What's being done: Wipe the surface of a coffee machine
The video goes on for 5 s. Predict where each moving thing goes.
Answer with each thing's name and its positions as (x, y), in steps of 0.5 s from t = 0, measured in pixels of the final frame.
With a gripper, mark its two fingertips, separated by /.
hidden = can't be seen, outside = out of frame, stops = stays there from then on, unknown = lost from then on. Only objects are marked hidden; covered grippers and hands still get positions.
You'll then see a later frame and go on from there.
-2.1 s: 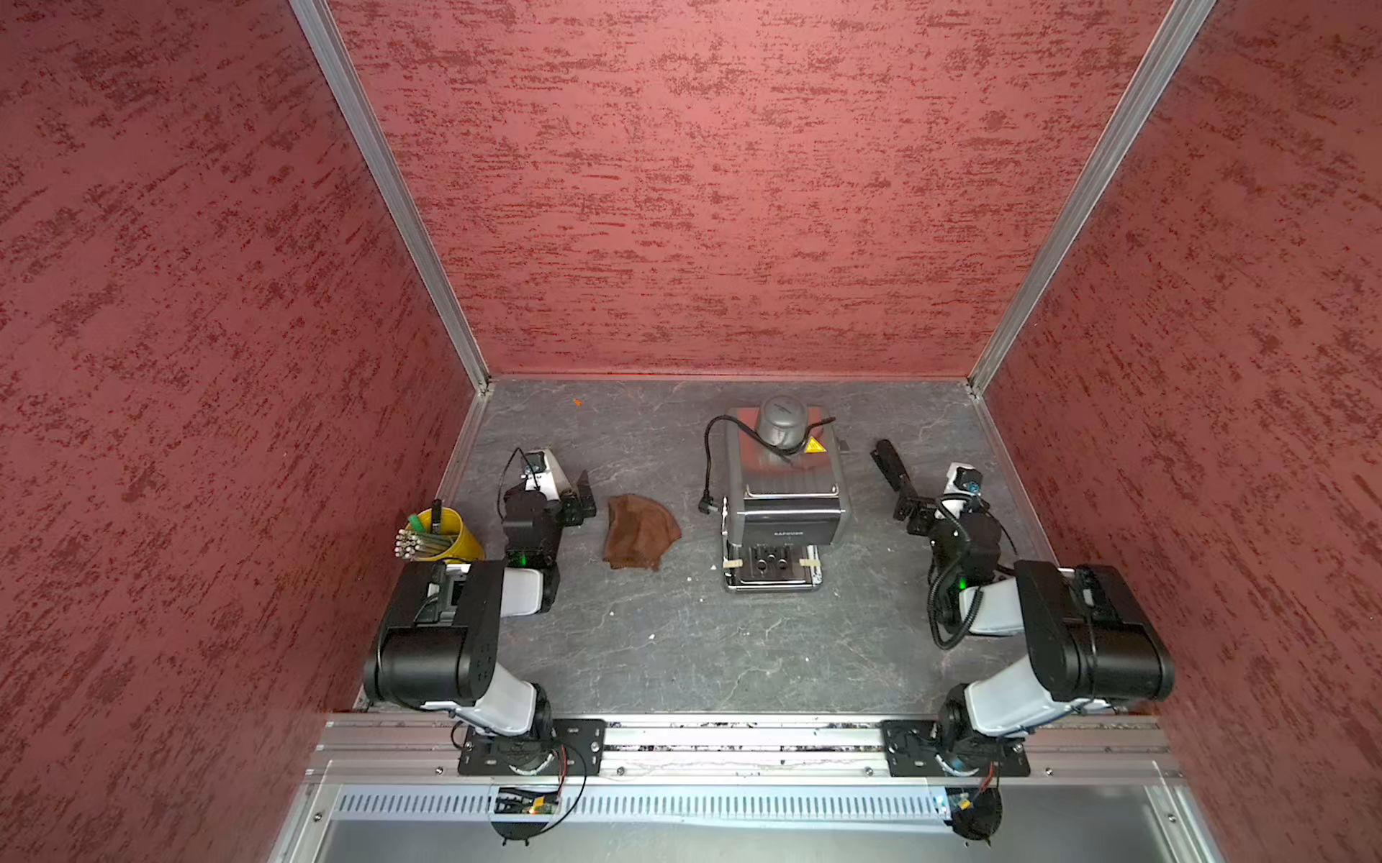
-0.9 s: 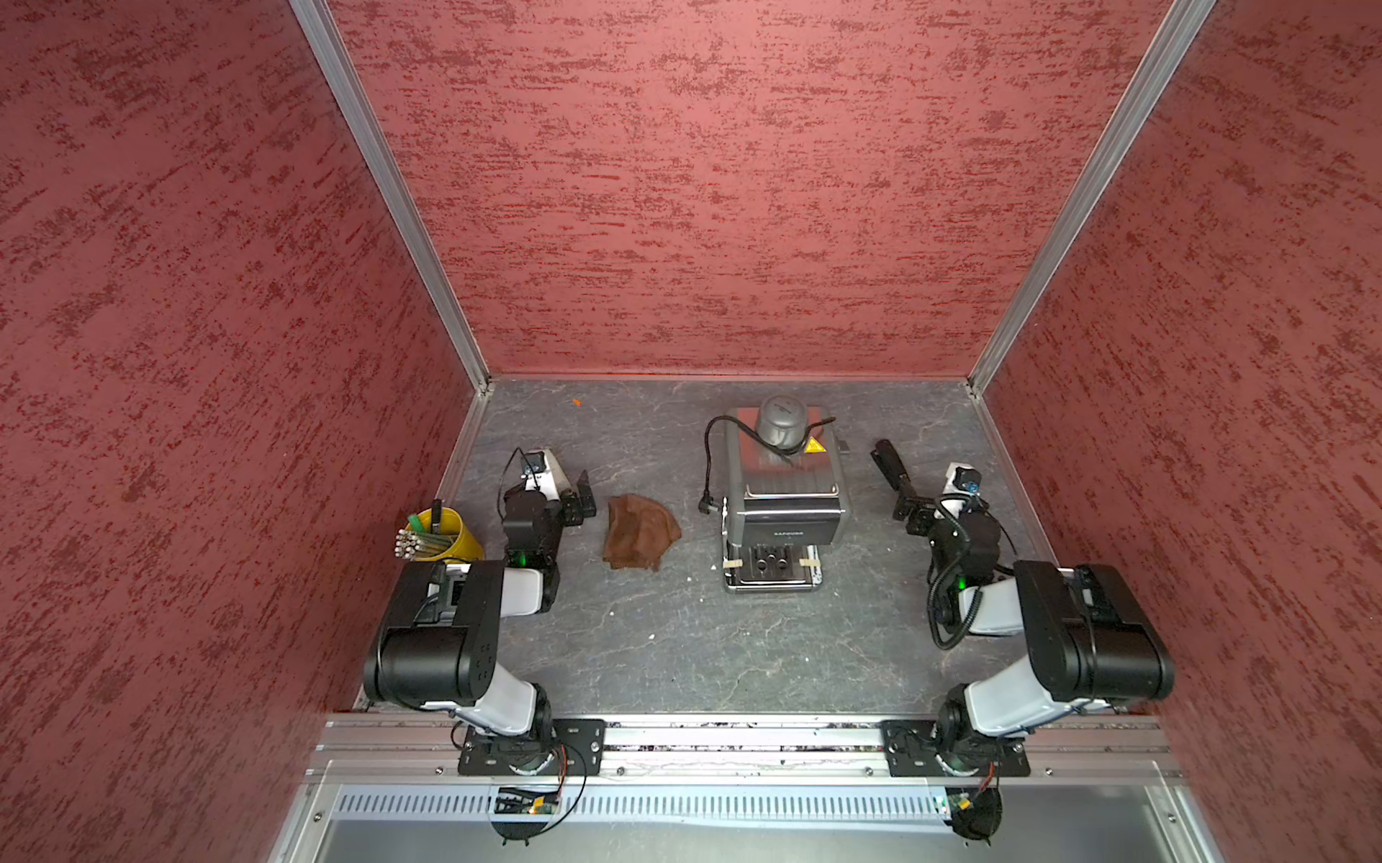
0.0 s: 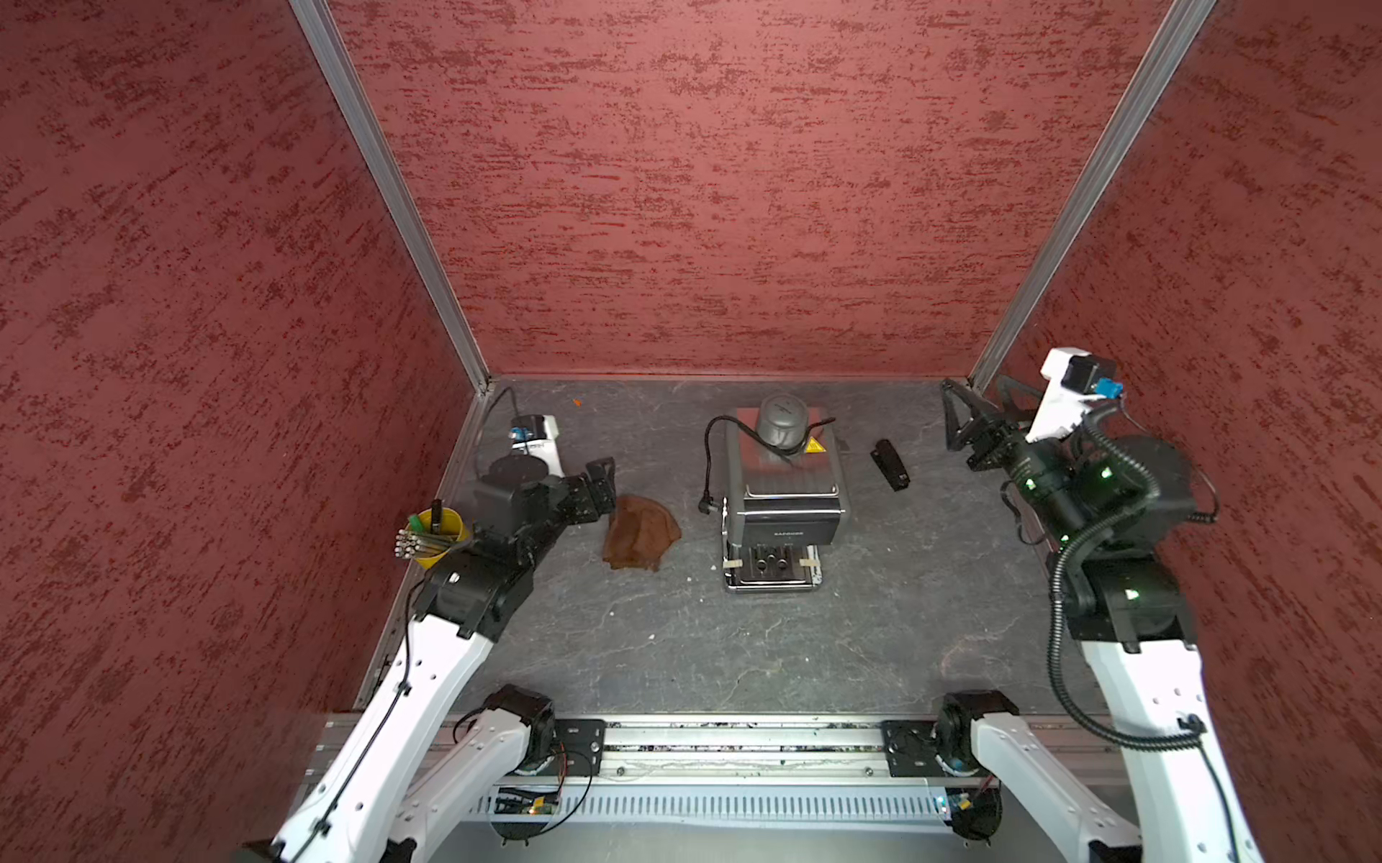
brown cloth: (639, 531) (639, 531) (639, 531) (639, 531) (639, 531) (639, 531) (643, 528) (656, 501) (704, 442) (726, 438) (733, 426)
robot's left gripper: (561, 468)/(611, 461) (599, 519)/(641, 507) (617, 525)/(660, 519) (620, 529)/(656, 528) (631, 515)/(671, 521) (625, 520)/(653, 519) (646, 533)/(651, 533) (654, 496)/(656, 495) (703, 437)/(706, 438) (723, 428)/(725, 428) (731, 417)/(733, 417)
robot's right gripper: (943, 381)/(994, 378) (824, 410)/(867, 394) (835, 425)/(880, 408) (844, 433)/(892, 415) (841, 438)/(888, 420) (844, 439)/(892, 420) (833, 442)/(883, 427) (808, 426)/(856, 419) (806, 425)/(851, 421) (794, 426)/(835, 423) (787, 414)/(827, 409)

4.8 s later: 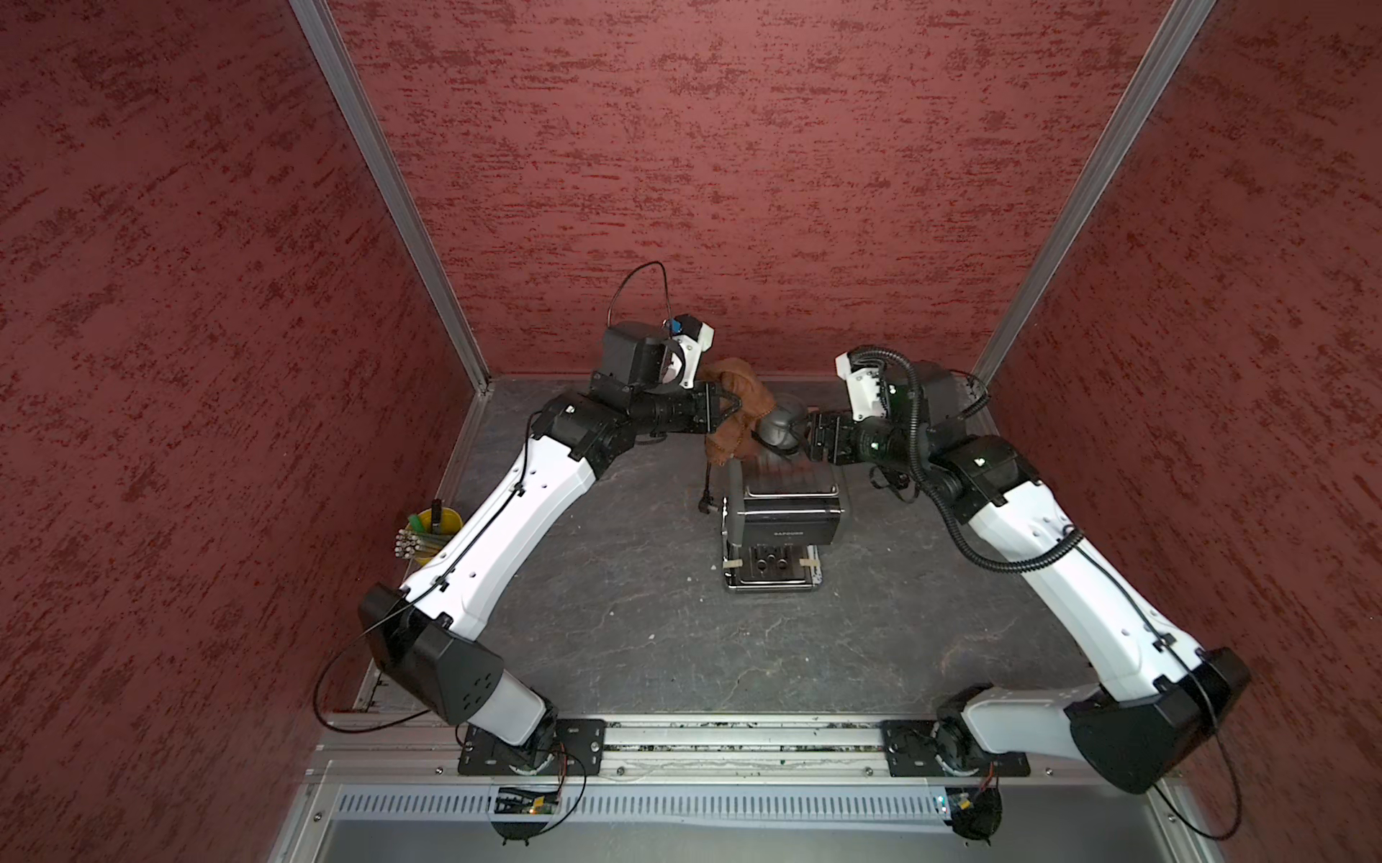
brown cloth: (736, 412) (729, 443) (715, 456) (707, 459) (705, 471) (706, 479) (710, 515) (736, 566) (751, 571) (728, 547) (705, 492)
robot's left gripper: (736, 403)/(738, 403) (725, 436)/(728, 436) (716, 456)/(718, 456) (718, 431)/(719, 430) (719, 475)/(720, 474) (720, 468)/(721, 467) (719, 518)/(720, 517) (735, 550)/(737, 550) (753, 549)/(755, 548) (721, 544)/(723, 543) (718, 459)/(720, 459)
robot's right gripper: (793, 424)/(833, 421) (776, 401)/(814, 394) (766, 414)/(804, 403) stops

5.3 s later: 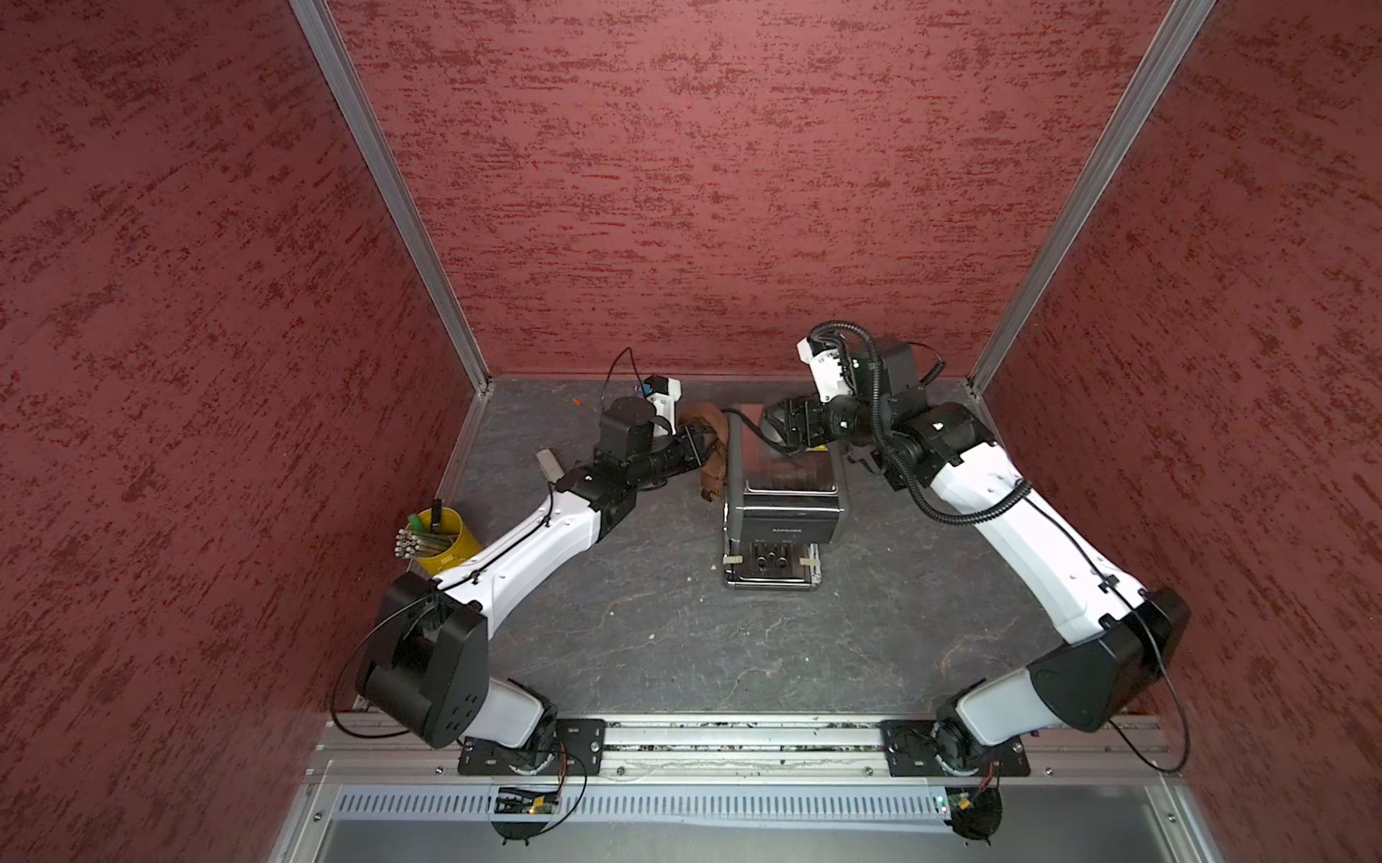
brown cloth: (706, 447) (709, 451) (713, 488) (726, 516) (739, 517) (723, 459) (717, 450) (715, 440) (714, 436) (733, 446) (751, 455)
robot's left gripper: (722, 436)/(724, 435) (722, 437)/(724, 436) (730, 487)/(732, 487) (744, 512)/(746, 511) (745, 501)/(747, 501) (727, 447)/(729, 446) (727, 434)/(728, 433) (731, 418)/(732, 417) (713, 415)/(715, 414) (722, 429)/(723, 429) (762, 441)/(762, 442)
robot's right gripper: (766, 414)/(803, 404) (766, 414)/(803, 403) (767, 416)/(803, 405) (767, 417)/(803, 406) (766, 413)/(802, 403) (767, 421)/(809, 411) (817, 437)/(864, 436) (811, 468)/(851, 470) (829, 424)/(877, 421) (799, 435)/(821, 406) (782, 459)/(786, 418)

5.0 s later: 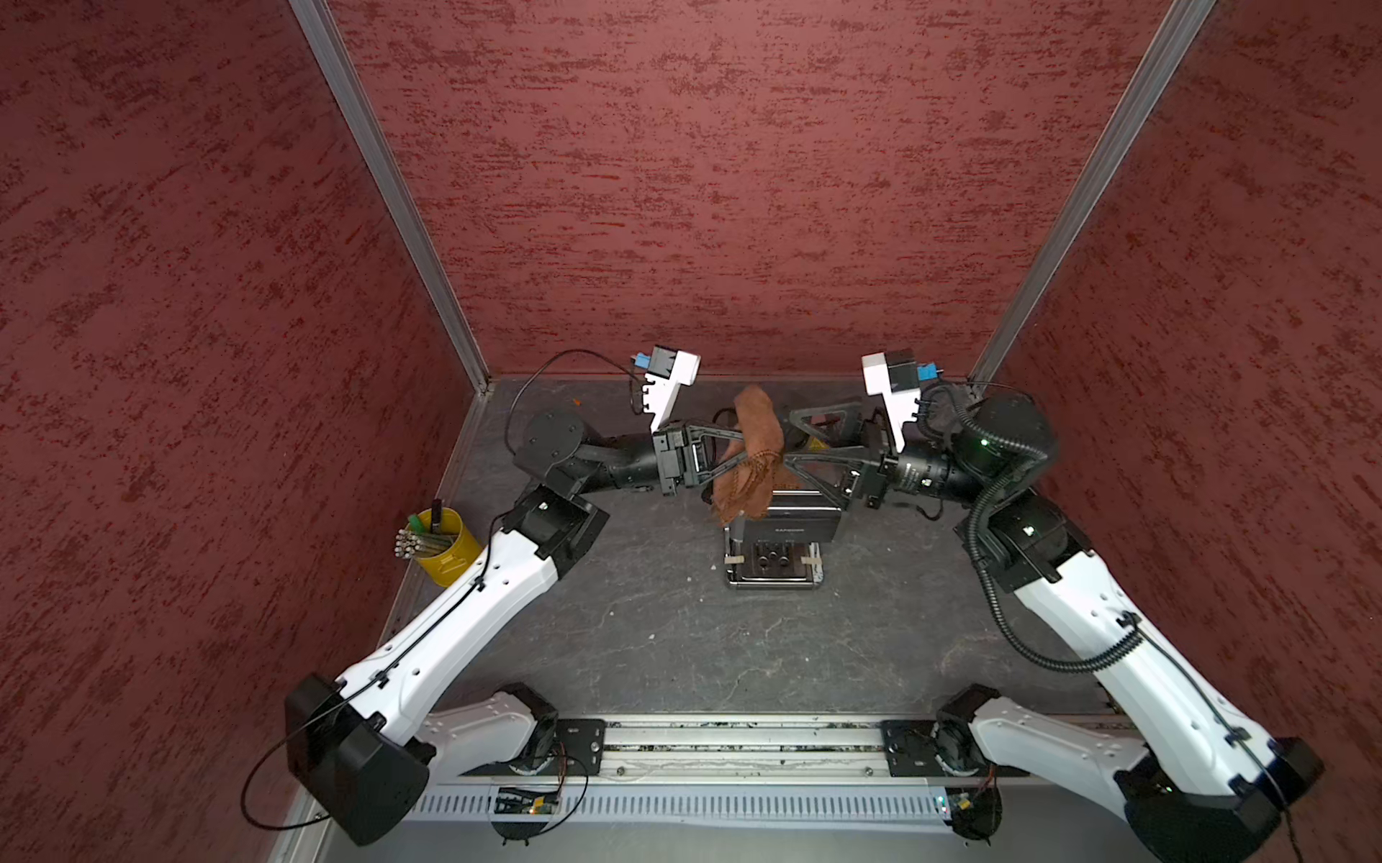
brown cloth: (751, 455) (754, 444) (775, 421) (850, 441) (870, 466) (860, 443) (863, 446) (863, 458) (862, 481) (860, 510) (857, 501)
robot's left gripper: (761, 441)/(761, 442) (766, 434)/(765, 435) (739, 410)/(742, 412) (726, 372)/(754, 371) (770, 391)/(807, 401) stops
robot's right gripper: (784, 457)/(789, 416) (758, 469)/(761, 448) (780, 431)/(782, 428) (877, 441)/(882, 440) (861, 492)/(865, 492) (857, 440)/(861, 441) (850, 453)/(853, 454) (844, 491)/(846, 492) (837, 475)/(840, 476) (829, 528)/(832, 529) (840, 484)/(842, 485)

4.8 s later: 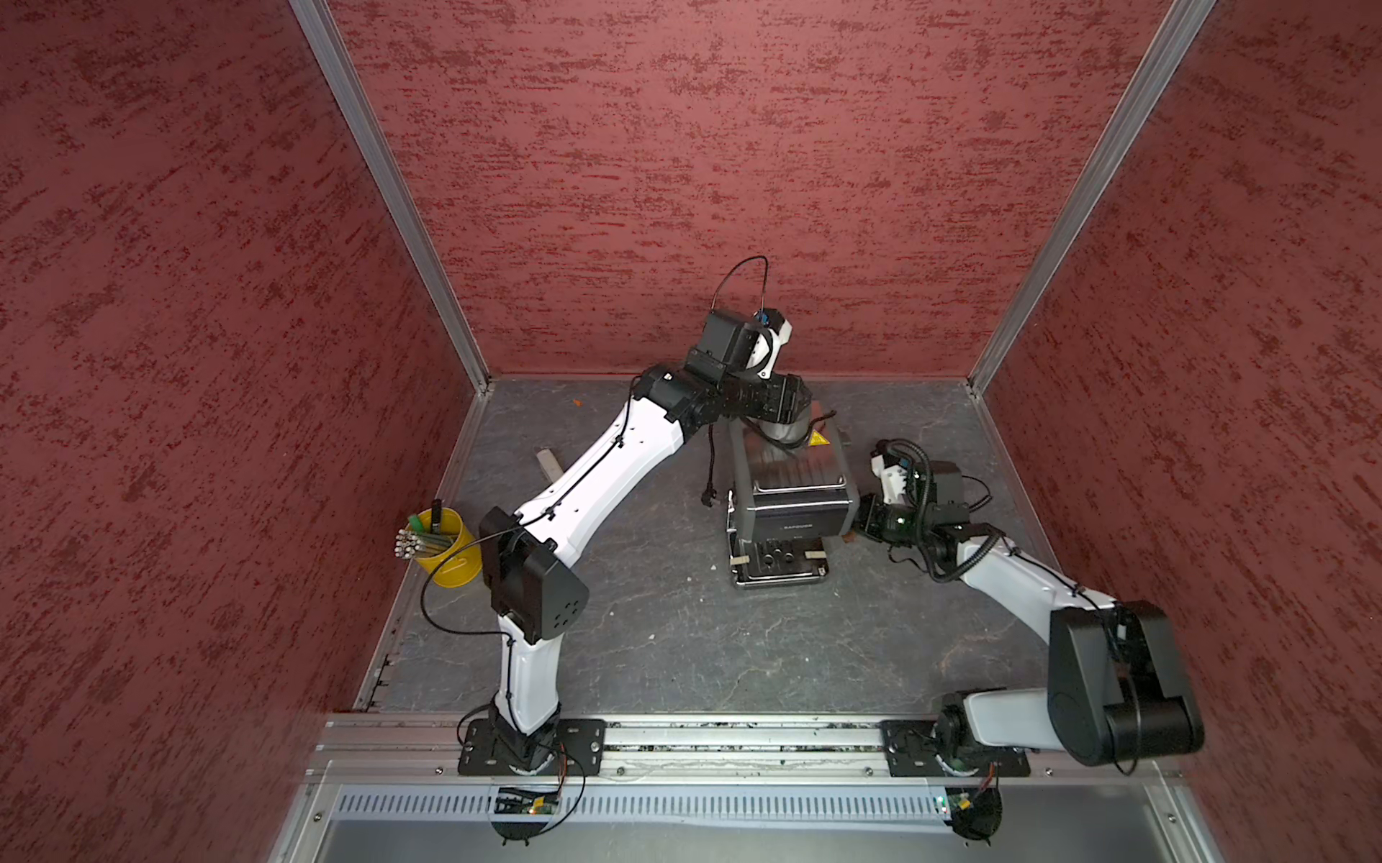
brown cloth: (857, 513) (857, 483) (834, 495) (819, 503) (830, 499) (830, 498) (807, 545) (809, 536) (810, 525) (806, 530) (800, 547)
silver coffee machine: (786, 488) (786, 488) (764, 493) (748, 500) stops
robot's left gripper: (774, 391)/(807, 398) (775, 391)/(808, 398) (773, 390)/(806, 397) (756, 389)/(790, 395) (757, 388)/(791, 394) (755, 392)/(789, 398) (751, 398)/(784, 404) stops
robot's right gripper: (837, 510)/(839, 511) (828, 477)/(830, 478) (824, 490)/(826, 492) (804, 507)/(806, 508) (826, 508)/(828, 509) (820, 500)/(823, 500) (800, 554)/(803, 554) (803, 543)/(806, 544) (800, 528)/(802, 527) (794, 545)/(797, 544) (790, 558)/(792, 558)

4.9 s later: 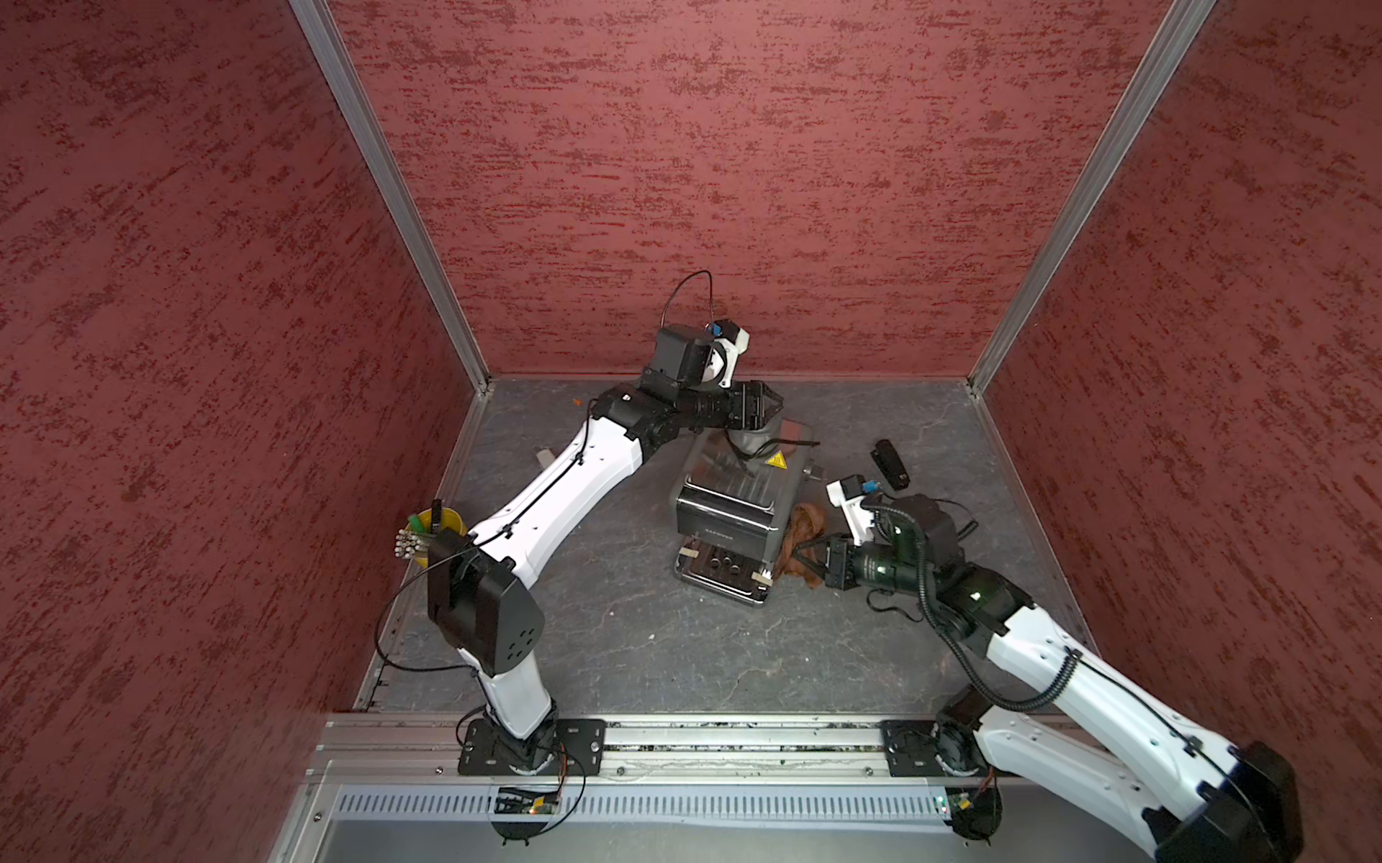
brown cloth: (801, 542) (795, 580) (776, 576) (761, 571) (770, 558) (790, 548) (821, 507) (782, 470) (758, 468) stops
robot's left gripper: (747, 401)/(779, 403) (747, 401)/(779, 402) (747, 402)/(779, 402) (747, 402)/(779, 402) (747, 402)/(778, 402) (747, 402)/(778, 402) (746, 401)/(778, 400) (750, 401)/(781, 399) (739, 393)/(769, 389) (652, 377)/(684, 368) (638, 478)/(666, 470)
robot's right gripper: (790, 550)/(793, 550) (789, 589)/(791, 590) (767, 573)/(769, 574) (758, 552)/(760, 552) (762, 533)/(764, 533) (774, 560)/(776, 560) (802, 512)/(806, 512) (770, 488)/(773, 486) (748, 484)/(751, 482) stops

